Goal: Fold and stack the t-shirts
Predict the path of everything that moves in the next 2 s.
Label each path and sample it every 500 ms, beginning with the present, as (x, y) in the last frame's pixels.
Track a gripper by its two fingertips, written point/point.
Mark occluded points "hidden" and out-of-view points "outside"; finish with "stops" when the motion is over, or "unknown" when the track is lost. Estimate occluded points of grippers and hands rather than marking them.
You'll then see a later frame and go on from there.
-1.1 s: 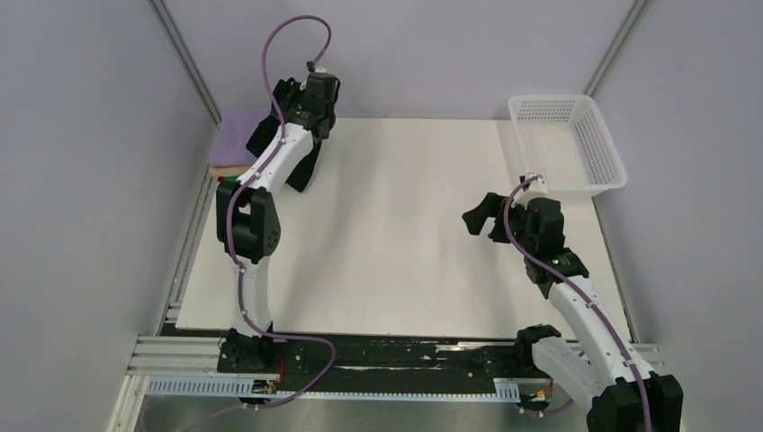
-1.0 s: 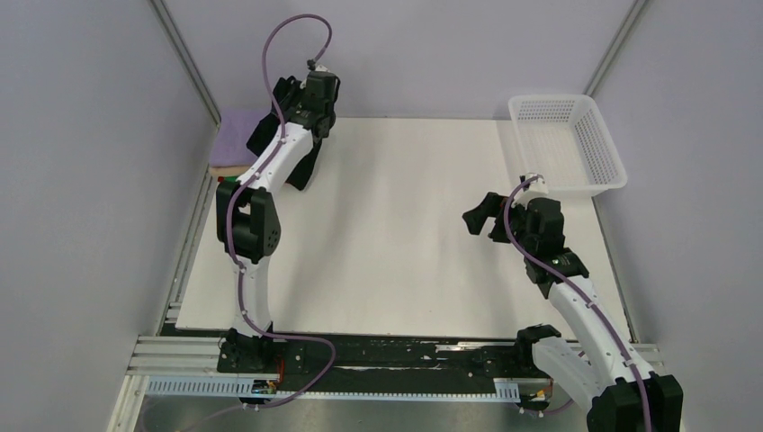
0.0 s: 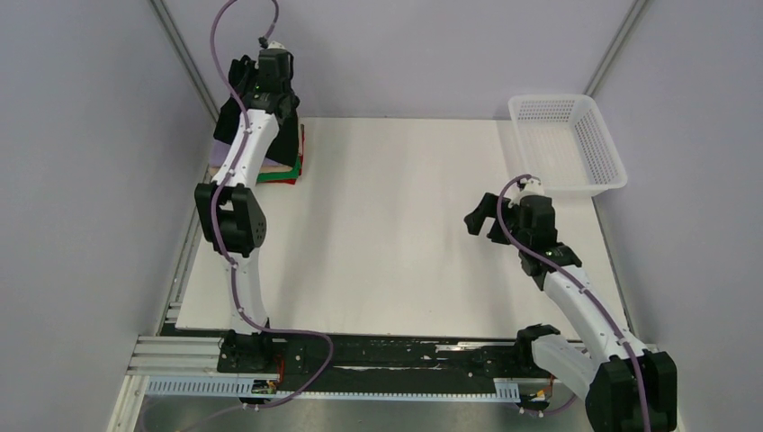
robot's left gripper: (235, 94)/(235, 94) (220, 112)/(221, 112) (201, 112)/(231, 113) (234, 110)/(266, 100) (289, 221)/(323, 216)
robot's right gripper: (467, 218)/(498, 225) (472, 221)/(505, 229) (474, 222)/(507, 230) (479, 213)/(512, 224) (482, 221)/(513, 235)

